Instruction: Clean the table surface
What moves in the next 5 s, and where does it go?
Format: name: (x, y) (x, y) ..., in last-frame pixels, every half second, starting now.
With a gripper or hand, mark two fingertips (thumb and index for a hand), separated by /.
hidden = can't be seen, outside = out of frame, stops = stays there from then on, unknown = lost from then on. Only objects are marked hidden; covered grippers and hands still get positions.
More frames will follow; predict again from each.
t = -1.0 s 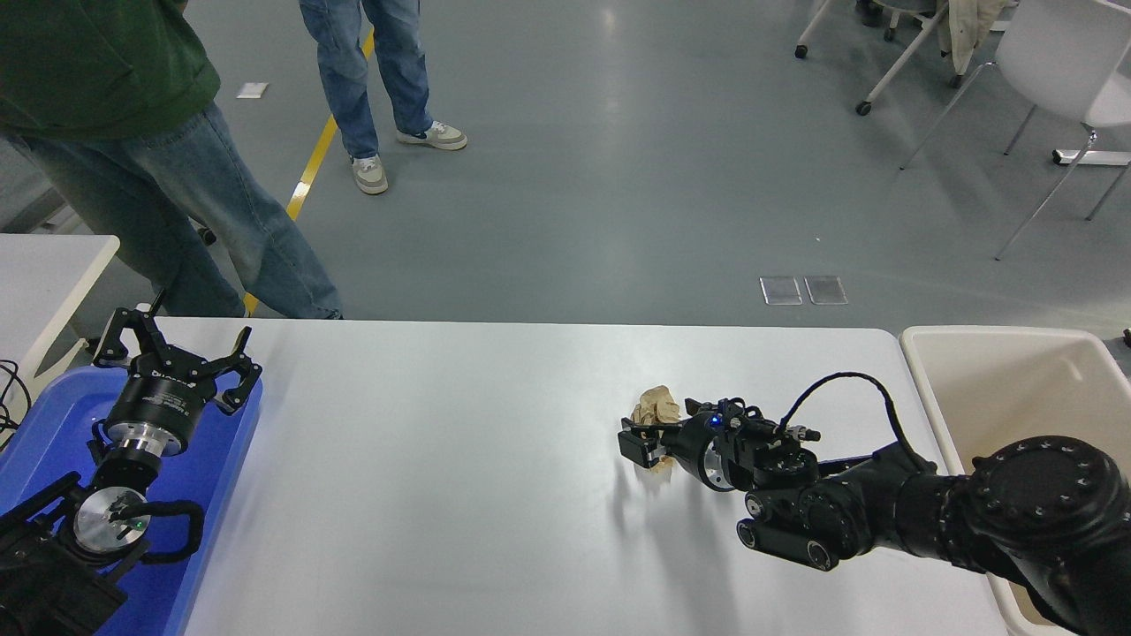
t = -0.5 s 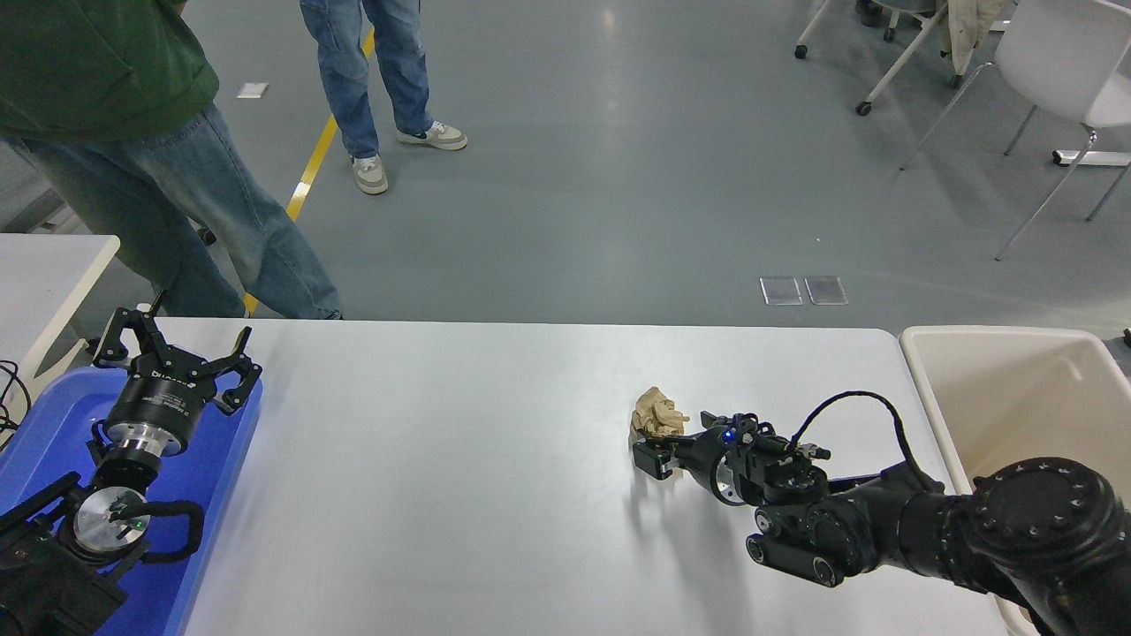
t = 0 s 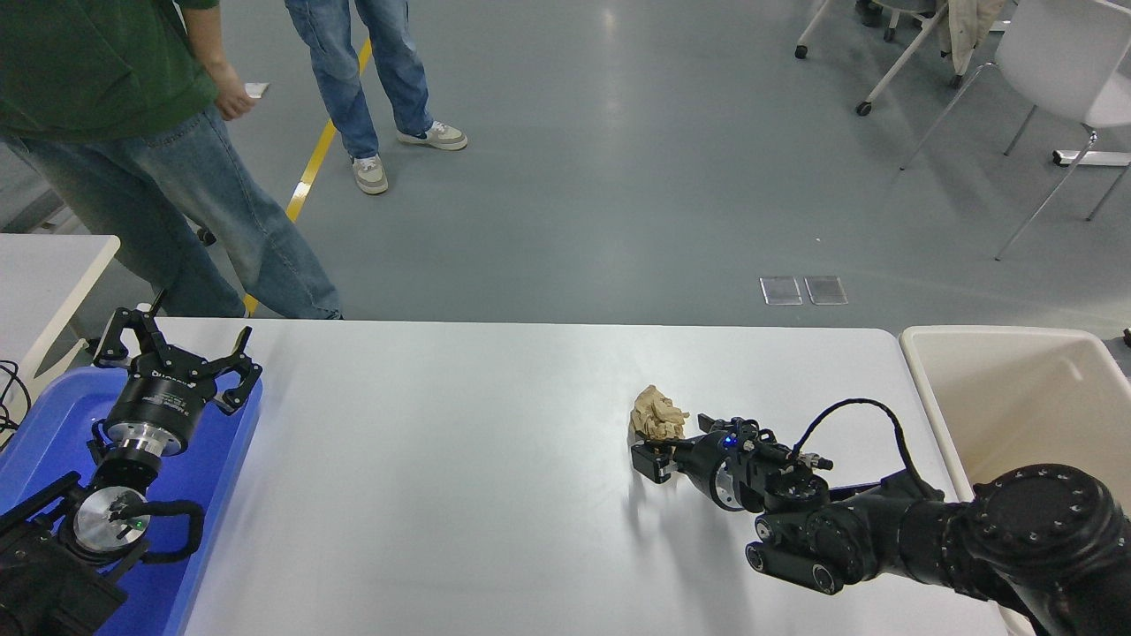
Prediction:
crumpled brown paper ball: (657, 420) (657, 420) (661, 417) (651, 415) (630, 400) (655, 369) (772, 340) (884, 318) (980, 332) (1070, 412) (1089, 472)
human hand on the left: outside outside outside outside outside (47, 81)/(53, 108) (94, 89)/(93, 110) (80, 94)/(80, 113) (74, 95)/(76, 115) (77, 95)/(77, 114) (90, 92)/(92, 111)
human hand on the right: (240, 102)/(232, 118) outside outside outside outside (28, 130)/(40, 148) (36, 152)/(49, 171) (30, 153)/(43, 172) (23, 155)/(37, 174) (26, 151)/(40, 171) (39, 148)/(51, 168)
robot's right gripper: (630, 440)/(687, 422) (631, 434)/(688, 418) (643, 426)/(666, 420) (651, 431)/(651, 431) (596, 410)/(596, 410) (654, 364)/(654, 364) (769, 345)/(769, 345) (885, 313)/(885, 313) (993, 332)/(993, 332) (1081, 419)/(1081, 419) (1084, 471)/(1084, 471)

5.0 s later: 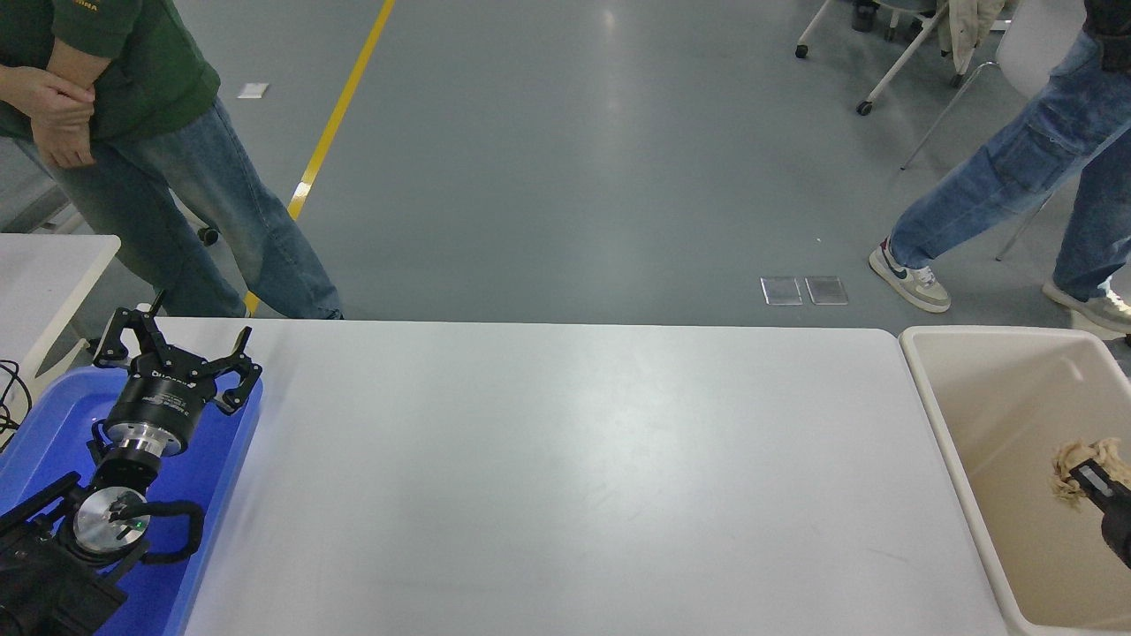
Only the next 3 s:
human hand on the left: (90, 92)/(92, 111) (90, 92)/(92, 111) (107, 89)/(108, 108) (195, 93)/(192, 110) (262, 166)/(261, 185) (316, 196)/(317, 219) (429, 208)/(438, 230)
human hand on the right: (39, 148)/(51, 168) (39, 148)/(49, 168) (54, 147)/(64, 166) (146, 141)/(156, 159) (313, 137)/(319, 153) (413, 99)/(413, 115) outside
robot's right gripper: (1084, 471)/(1084, 471) (1055, 445)/(1111, 497) (1060, 425)/(1113, 478) (1093, 378)/(1126, 439) (1094, 342)/(1062, 403) (1020, 241)/(950, 292) (909, 267)/(841, 309)

